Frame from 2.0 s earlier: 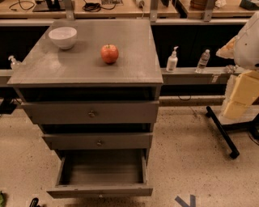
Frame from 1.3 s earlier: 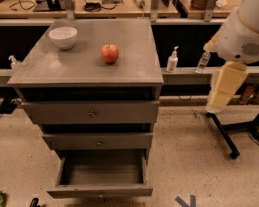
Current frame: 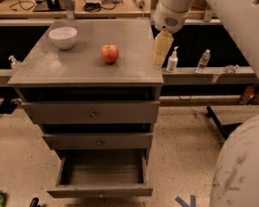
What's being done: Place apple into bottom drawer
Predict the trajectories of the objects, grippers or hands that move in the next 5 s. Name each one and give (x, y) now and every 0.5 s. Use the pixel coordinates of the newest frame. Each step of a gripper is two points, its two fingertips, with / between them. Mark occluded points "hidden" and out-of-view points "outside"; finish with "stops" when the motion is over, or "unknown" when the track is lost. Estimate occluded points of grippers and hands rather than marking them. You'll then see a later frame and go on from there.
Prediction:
red apple: (110, 54) (110, 54) (110, 54) (110, 54) (110, 54) (110, 54) (110, 54) (110, 54) (110, 54) (111, 53) (116, 51)
robot gripper: (157, 68)/(158, 27) (153, 67)/(156, 27) (144, 66)/(151, 27) (131, 63)/(149, 29) (122, 62)/(145, 32) (116, 60)/(141, 34) (108, 61)/(130, 39) (102, 62)/(121, 44) (97, 64)/(112, 47) (101, 60)/(108, 49) (108, 58)/(115, 48)

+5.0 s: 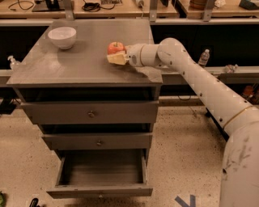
red apple: (116, 51) (117, 43) (115, 36) (116, 36) (123, 40) (125, 51) (126, 63) (124, 77) (123, 87) (122, 112) (123, 122)
robot gripper: (108, 58)/(115, 48) (109, 52)/(115, 40) (106, 45)/(112, 33) (108, 46)/(114, 34) (115, 50)/(121, 37) (117, 61)/(123, 48) (119, 72)/(124, 58) (118, 88)/(122, 71) (116, 100)/(120, 81) (118, 124)/(118, 105) (119, 134)/(118, 114)

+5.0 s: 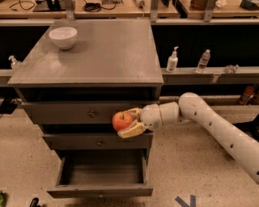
red apple: (123, 122) (128, 138) (128, 144) (130, 149) (134, 161) (133, 165) (129, 163) (127, 162) (127, 163) (126, 165) (125, 167)
robot gripper: (119, 134)/(118, 114) (124, 149)/(123, 131) (124, 154)/(123, 137) (126, 159)/(125, 142) (130, 171)/(129, 155) (129, 174)/(129, 159) (125, 172)/(126, 157) (123, 170)/(124, 157) (123, 171)/(124, 157) (122, 172)/(123, 159) (121, 174)/(123, 161)

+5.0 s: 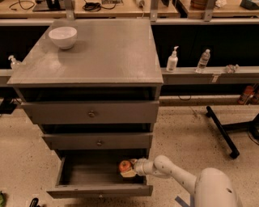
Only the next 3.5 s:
red apple: (125, 167) (122, 165) (118, 163) (117, 164) (117, 165) (119, 166) (126, 171) (124, 170)
robot gripper: (121, 174)/(123, 161) (118, 172)/(119, 160) (114, 171)/(116, 158) (113, 171)/(115, 159) (113, 172)/(115, 160) (113, 174)/(117, 158) (112, 180)/(123, 154) (112, 180)/(122, 155)

